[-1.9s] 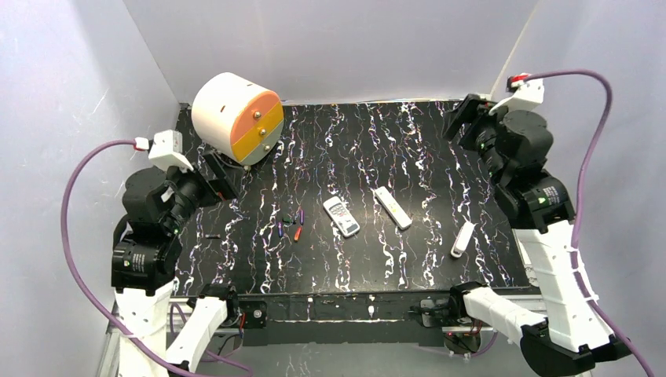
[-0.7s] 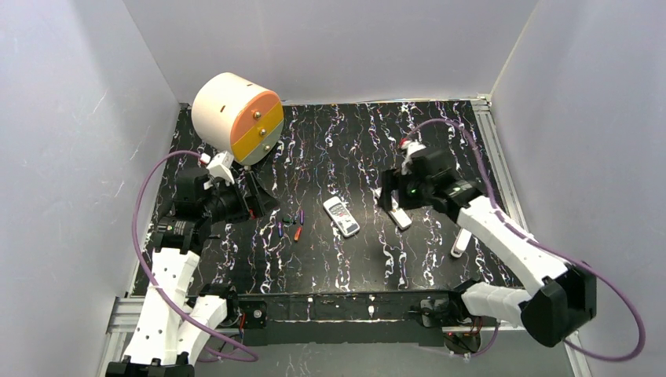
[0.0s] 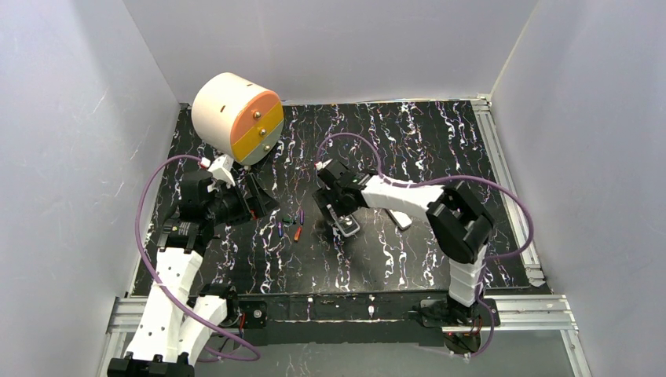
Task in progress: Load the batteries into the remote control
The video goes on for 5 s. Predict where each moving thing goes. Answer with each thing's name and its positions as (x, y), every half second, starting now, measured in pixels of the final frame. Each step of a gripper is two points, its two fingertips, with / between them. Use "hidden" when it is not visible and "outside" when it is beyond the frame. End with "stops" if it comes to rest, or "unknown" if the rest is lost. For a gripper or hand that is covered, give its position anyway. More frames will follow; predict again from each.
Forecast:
white remote control with display: (341, 217) (341, 217) (336, 185) (314, 159) (299, 153) (298, 158) (296, 163) (295, 172) (297, 178) (304, 168) (316, 143)
white battery cover: hidden hidden hidden hidden hidden hidden hidden (310, 159) (315, 168) (326, 164) (339, 149)
robot's left gripper: (253, 210)/(278, 202) (253, 211)/(278, 203) (259, 208)/(282, 201) (288, 187)/(301, 181) (300, 182)/(307, 173) (307, 179)/(308, 174) (293, 170)/(304, 180) (286, 173)/(296, 191) (284, 176)/(292, 196) (277, 161)/(299, 192) (287, 136)/(297, 136)
robot's right gripper: (330, 220)/(352, 208) (331, 217)/(346, 208) (331, 204)/(346, 198) (304, 147)/(312, 150) (298, 142)/(299, 148) (297, 148)/(298, 154) (298, 147)/(312, 146) (296, 164)/(311, 161) (298, 172)/(305, 171) (309, 169)/(311, 169) (327, 140)/(328, 140)

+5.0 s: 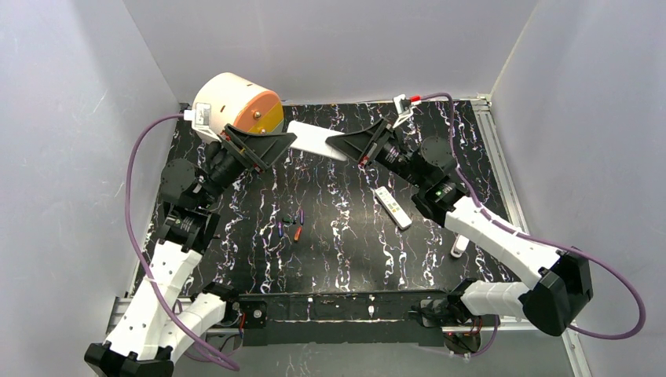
white remote control with display: (317, 141) (330, 124) (313, 132) (307, 137) (313, 137) (315, 142) stops
white battery cover: (340, 148) (352, 135) (334, 144) (328, 150) (333, 152) (335, 158) stops
robot's left gripper: (287, 134)/(295, 133) (288, 135)/(289, 126) (301, 127)/(300, 117) (301, 127)/(300, 124) (309, 129)/(309, 128) (314, 134)/(315, 133) (313, 134)/(314, 133) stops
robot's right gripper: (327, 138)/(328, 138) (343, 124)/(343, 124) (323, 131)/(323, 132) (315, 134)/(315, 135) (327, 145)/(328, 150) (327, 156)/(329, 159) (327, 151)/(328, 154) (332, 155)/(332, 155) (332, 153)/(332, 156) (331, 155)/(333, 160) (334, 159)/(337, 164)

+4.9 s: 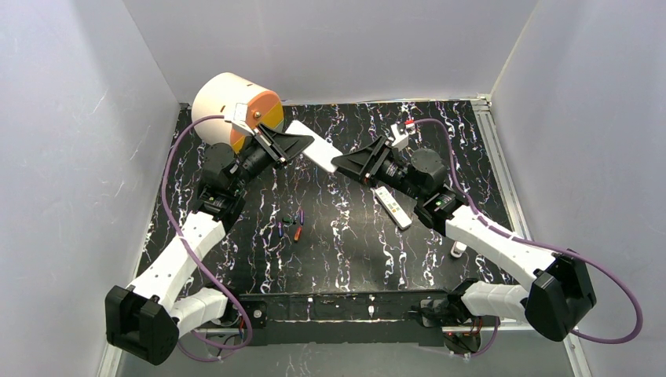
white remote control with display: (314, 147) (313, 148) (312, 147) (308, 150) (293, 166) (282, 182) (287, 187) (291, 186) (298, 177) (306, 165) (305, 172)
white battery cover: (333, 161) (331, 162) (330, 162) (331, 163) (337, 182) (343, 213) (356, 224) stops
robot's left gripper: (310, 137)/(312, 136) (311, 140)/(312, 139) (309, 139)/(311, 138) (307, 142)/(310, 141) (293, 155)/(296, 154) (277, 176)/(281, 175) (286, 180)/(290, 180) (290, 179)/(293, 179) (301, 166)/(304, 166) (308, 156)/(309, 155) (306, 167)/(309, 165)
robot's right gripper: (334, 158)/(337, 165) (335, 162)/(336, 165) (335, 161)/(335, 162) (336, 159)/(336, 159) (341, 173)/(342, 173) (342, 210)/(342, 210) (353, 217)/(353, 217) (361, 216)/(375, 226) (344, 180)/(353, 184) (320, 176)/(321, 175) (321, 179)/(322, 179)

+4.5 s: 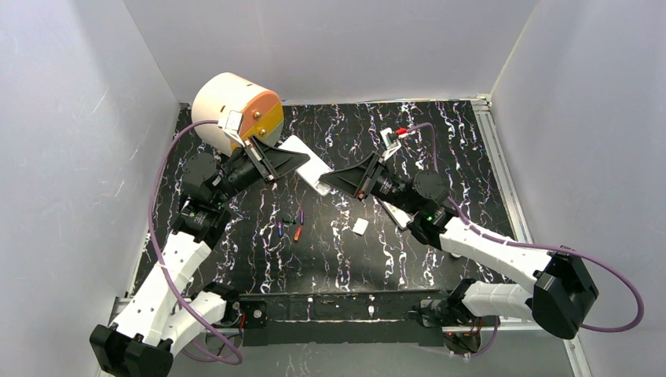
white remote control with display: (307, 165) (305, 173) (303, 181) (294, 188) (253, 188) (232, 191) (225, 195) (220, 198) (222, 198) (224, 199) (231, 198)
robot's left gripper: (308, 156)/(309, 155) (305, 167)/(307, 166) (302, 182)/(303, 182) (297, 185)/(299, 186) (245, 186)/(249, 185) (225, 192)/(230, 190) (222, 198)/(227, 197) (221, 199)/(226, 198) (221, 200)/(226, 199) (221, 200)/(226, 199) (230, 198)/(235, 197)
robot's right gripper: (320, 175)/(321, 175) (322, 179)/(323, 178) (321, 186)/(321, 185) (320, 195)/(324, 184) (315, 193)/(330, 191) (296, 219)/(312, 218) (290, 233)/(305, 231) (300, 233)/(310, 231) (302, 232)/(308, 231) (303, 231)/(305, 231) (319, 229)/(321, 229)

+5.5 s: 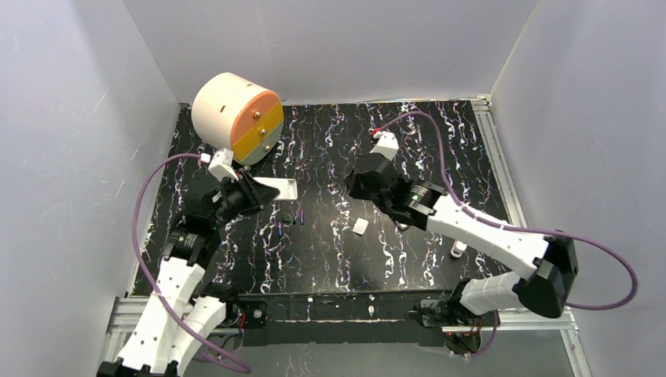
white remote control with display: (274, 188) (289, 177) (299, 168) (297, 164) (294, 162) (292, 161) (291, 161) (290, 160) (290, 157) (289, 153) (289, 151)
red-orange battery: hidden hidden (320, 166) (318, 161) (315, 158) (312, 156) (310, 154) (310, 153) (310, 151) (309, 147) (309, 145)
robot's left gripper: (273, 190)/(277, 189) (296, 175)/(297, 174) (299, 170)/(300, 169) (298, 165)/(299, 162) (298, 164)/(297, 162) (295, 162)/(294, 160) (293, 161)/(292, 158) (293, 160)/(292, 157) (293, 158)/(291, 155) stops
robot's right gripper: (347, 180)/(349, 180) (332, 165)/(334, 166) (320, 158)/(323, 158) (316, 150)/(319, 149) (315, 148)/(317, 148) (310, 144)/(312, 144) (308, 144)/(312, 143) (307, 143)/(313, 143) (308, 140)/(318, 140) (313, 132)/(336, 133) (303, 143)/(324, 152)

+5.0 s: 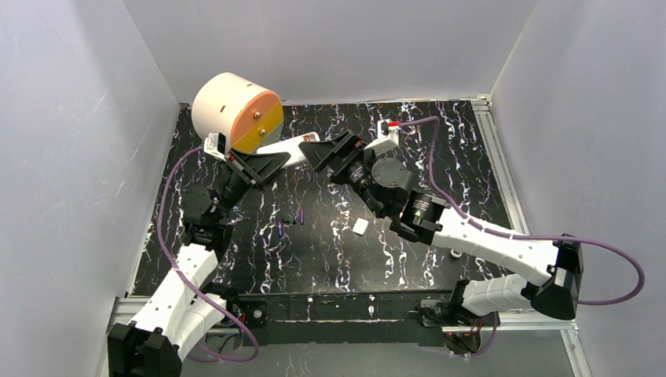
white remote control with display: (289, 151) (289, 157) (288, 158) (289, 157) (291, 158) (290, 158) (291, 158) (291, 158) (291, 160) (291, 172) (289, 184)
red-orange battery: (309, 145) (309, 151) (308, 152) (308, 151) (311, 152) (310, 152) (311, 152) (311, 153) (311, 155) (311, 168) (309, 182)
robot's left gripper: (290, 154)/(289, 152) (292, 160)/(291, 159) (291, 160)/(290, 159) (291, 159)/(290, 158) (292, 159)/(290, 157) (291, 159)/(289, 157) (291, 160)/(289, 158) (292, 160)/(290, 159) (293, 162)/(291, 160) (294, 165)/(292, 164) (289, 184)/(291, 185)
robot's right gripper: (303, 143)/(323, 152) (303, 134)/(313, 148) (305, 137)/(310, 146) (305, 137)/(309, 144) (307, 138)/(310, 142) (305, 137)/(315, 147) (308, 131)/(320, 141) (309, 141)/(318, 146) (306, 147)/(311, 149) (317, 141)/(327, 146) (352, 156)/(373, 158)

